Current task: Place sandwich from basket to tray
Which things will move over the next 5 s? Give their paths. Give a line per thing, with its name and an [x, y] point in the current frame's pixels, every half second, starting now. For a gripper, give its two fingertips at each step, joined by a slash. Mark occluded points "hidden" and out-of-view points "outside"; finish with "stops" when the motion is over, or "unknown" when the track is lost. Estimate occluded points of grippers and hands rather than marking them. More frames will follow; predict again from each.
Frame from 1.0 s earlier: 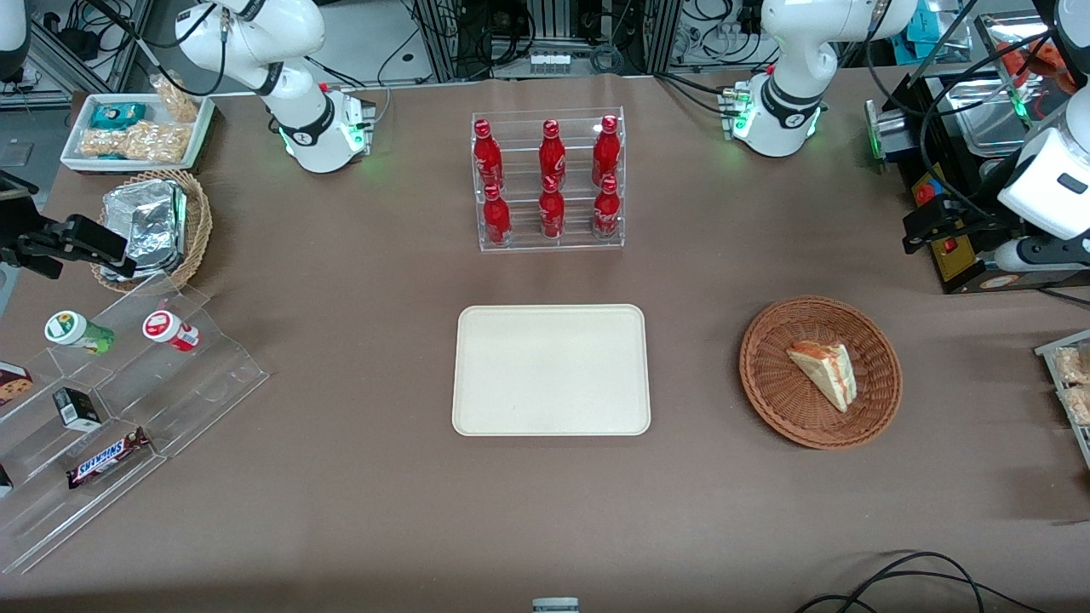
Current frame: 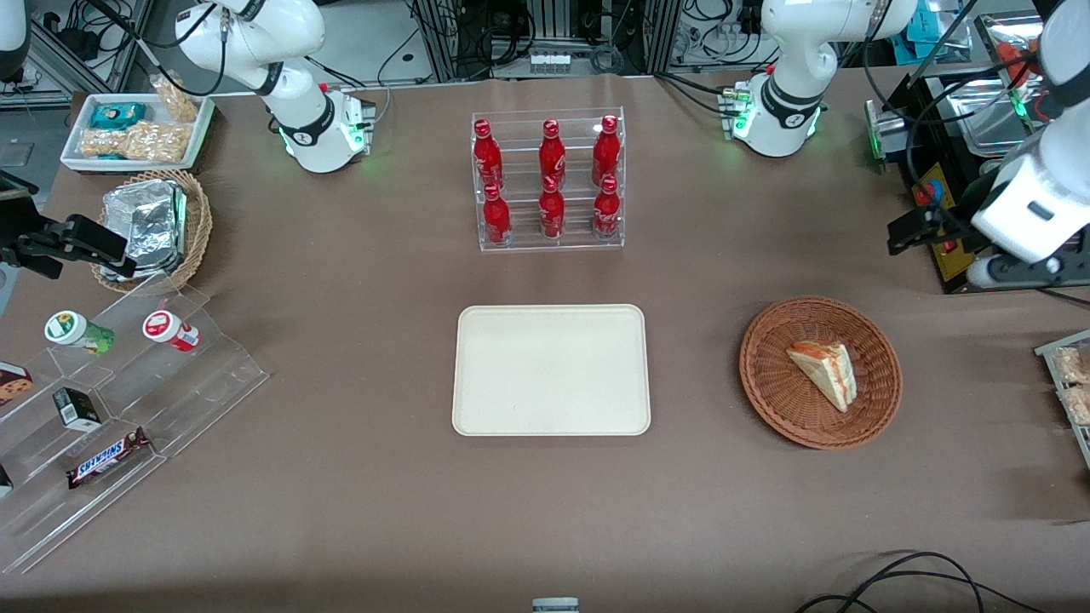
triangular sandwich: [824, 373] [824, 373] [824, 373] [824, 373] [817, 369] [804, 362] [685, 369] [595, 382] [547, 371] stops
gripper: [892, 249]/[959, 246] [839, 317]/[895, 314] [827, 356]/[873, 334] [827, 378]/[853, 339] [824, 379]/[836, 351] [822, 362]/[829, 349] [678, 360]/[684, 356] [592, 373]/[599, 371] [548, 355]/[556, 355] [542, 358]/[560, 355] [536, 345]/[587, 334]

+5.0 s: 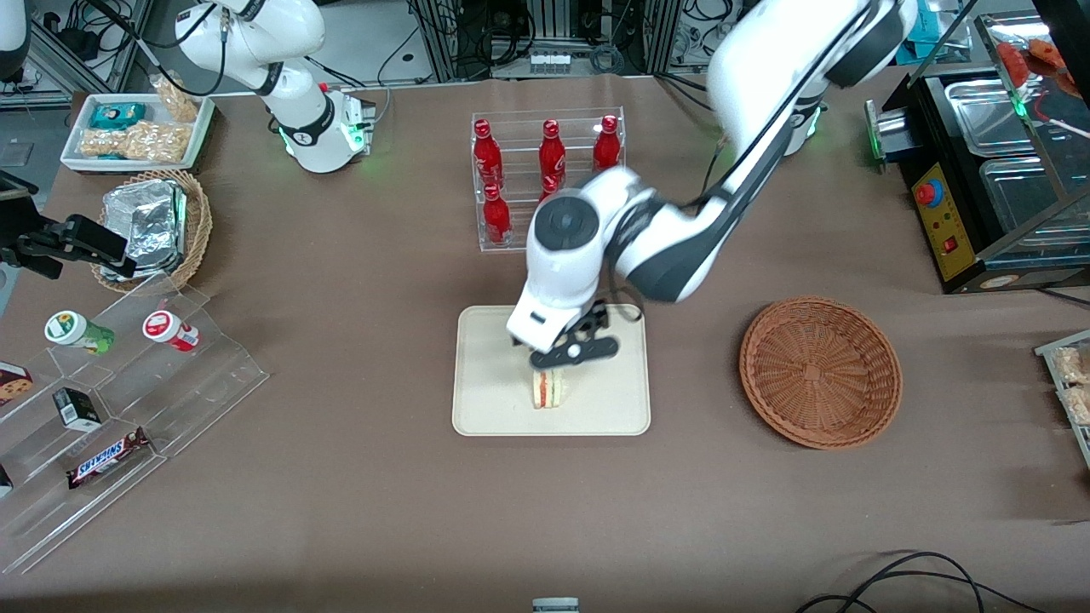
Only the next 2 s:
gripper: [534, 347]/[585, 336] [639, 325]/[692, 299] [728, 342]/[779, 308] [802, 321]/[857, 290] [863, 250]/[930, 241]

